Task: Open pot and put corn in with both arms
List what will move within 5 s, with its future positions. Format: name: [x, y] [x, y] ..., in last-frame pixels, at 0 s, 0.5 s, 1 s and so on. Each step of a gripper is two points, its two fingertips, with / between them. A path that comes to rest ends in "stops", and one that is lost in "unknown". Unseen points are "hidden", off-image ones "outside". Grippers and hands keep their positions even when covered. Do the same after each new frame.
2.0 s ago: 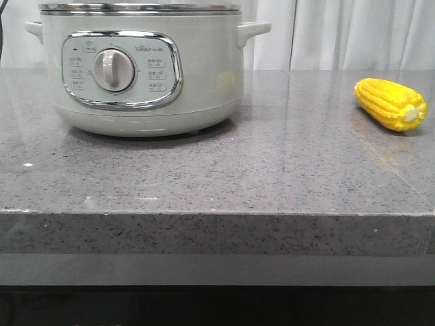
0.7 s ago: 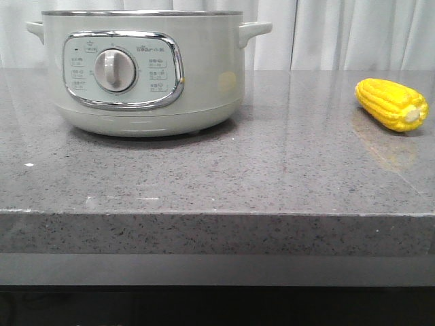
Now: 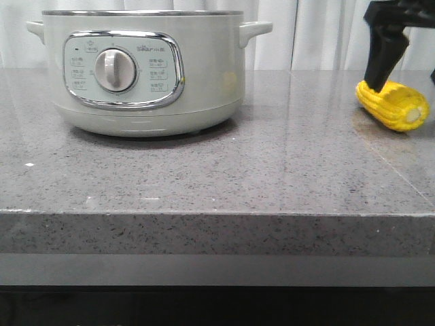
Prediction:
yellow corn cob: [392, 105] [389, 104] [385, 61] hidden hidden [175, 8] hidden hidden hidden hidden hidden
robot's right gripper: [380, 76]/[434, 79] [371, 102]/[417, 104] [380, 100]/[412, 101] outside outside outside [153, 12]/[191, 16] outside outside outside outside

